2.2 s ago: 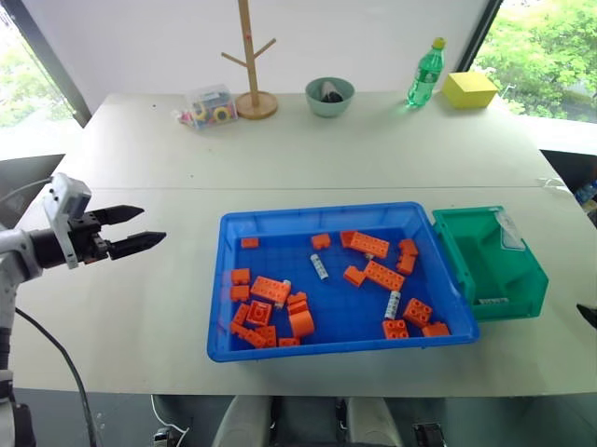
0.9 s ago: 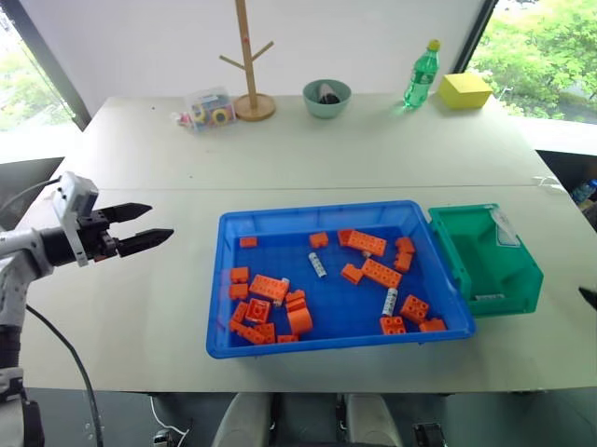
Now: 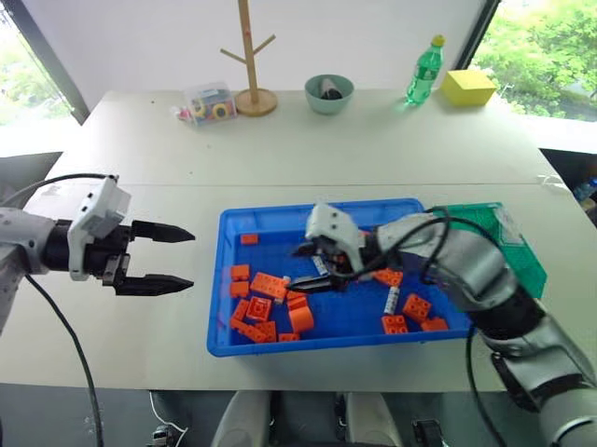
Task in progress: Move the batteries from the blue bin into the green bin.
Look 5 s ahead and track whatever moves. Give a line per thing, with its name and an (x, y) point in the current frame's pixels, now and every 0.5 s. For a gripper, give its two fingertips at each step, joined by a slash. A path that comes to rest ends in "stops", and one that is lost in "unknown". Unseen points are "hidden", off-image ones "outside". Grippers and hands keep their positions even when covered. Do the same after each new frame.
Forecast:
white battery: (282, 290) (261, 281) (244, 274) (243, 274) (243, 274) (243, 274) (341, 242) (444, 217) (467, 244) hidden (459, 240)
left gripper: (196, 238)/(194, 283) (196, 236)/(195, 282) (198, 232)/(198, 278) (192, 235)/(192, 280) (183, 238)/(183, 281) (182, 230)/(183, 274) (196, 218)/(197, 264) (212, 209)/(212, 254) stops
right gripper: (291, 253)/(285, 287) (279, 256)/(271, 289) (268, 253)/(259, 287) (257, 250)/(248, 280) (252, 261)/(243, 290) (247, 270)/(240, 289) (346, 234)/(333, 253) (454, 202)/(434, 226) (457, 219)/(431, 249) (338, 217)/(314, 242) (314, 246)/(296, 273)

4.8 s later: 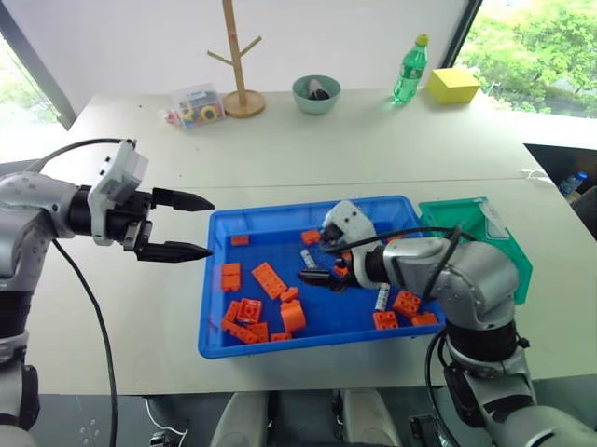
white battery: (309, 261) (312, 262) (309, 250) (464, 218) (464, 269) hidden (469, 272) (466, 272) hidden hidden hidden
white battery: (382, 297) (383, 297) (383, 297) (382, 296) (383, 297) (390, 300) (387, 301) (371, 305) stops
square orange brick: (406, 304) (407, 304) (407, 304) (405, 302) (408, 304) (414, 306) (411, 307) (398, 308) stops
left gripper: (215, 207)/(214, 252) (217, 208)/(215, 253) (221, 201)/(219, 248) (228, 208)/(227, 253) (234, 205)/(232, 251) (236, 203)/(234, 249) (236, 204)/(233, 249) (235, 202)/(233, 247) stops
right gripper: (318, 245)/(298, 274) (307, 248)/(291, 273) (309, 243)/(303, 253) (469, 217)/(460, 225) (495, 220)/(467, 237) (408, 248)/(385, 266) (394, 277)/(375, 300) (383, 281)/(372, 293) (383, 269)/(367, 286) (372, 264)/(364, 287) (366, 276)/(366, 306)

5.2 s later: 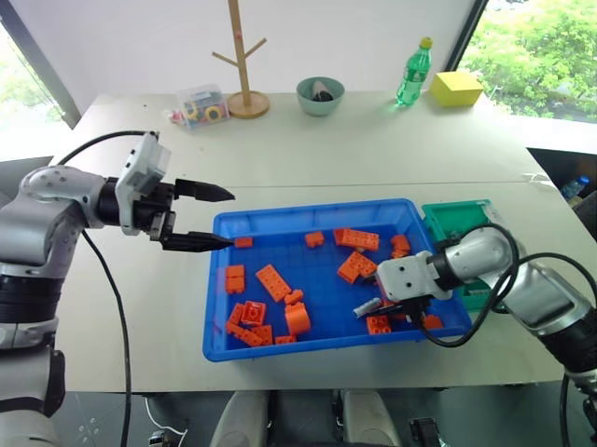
white battery: (368, 306) (361, 298) (386, 239) (431, 241) (470, 260) hidden hidden hidden hidden (465, 258) (465, 258)
long orange brick: (360, 239) (360, 239) (362, 239) (361, 239) (360, 239) (360, 239) (356, 236) (352, 233) (320, 260) (311, 270) (311, 270)
square orange brick: (395, 308) hidden (408, 300) (407, 299) stops
left gripper: (235, 197)/(234, 243) (235, 194)/(234, 239) (237, 192)/(236, 238) (239, 191)/(238, 237) (241, 190)/(240, 235) (241, 189)/(240, 235) (241, 188)/(240, 233) (241, 187)/(241, 231) stops
right gripper: (364, 281)/(368, 314) (359, 288)/(359, 305) (385, 236)/(385, 247) (439, 203)/(430, 223) (448, 186)/(430, 211) (379, 218)/(365, 242) (362, 225)/(353, 245) (351, 224)/(346, 240) (344, 236)/(333, 267) (371, 226)/(376, 264) (363, 221)/(373, 259)

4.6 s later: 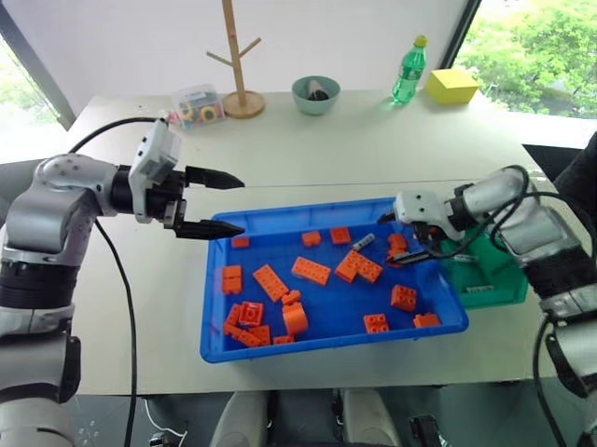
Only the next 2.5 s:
white battery: (363, 242) (363, 242) (364, 243) (393, 223) (464, 211) (485, 269)
left gripper: (245, 185)/(245, 231) (243, 183)/(244, 229) (243, 180)/(244, 226) (245, 180)/(246, 225) (244, 185)/(244, 230) (229, 192)/(230, 233)
right gripper: (377, 222)/(386, 261) (359, 221)/(370, 258) (356, 232)/(361, 255) (388, 221)/(387, 231) (467, 201)/(459, 215) (518, 230)/(495, 260)

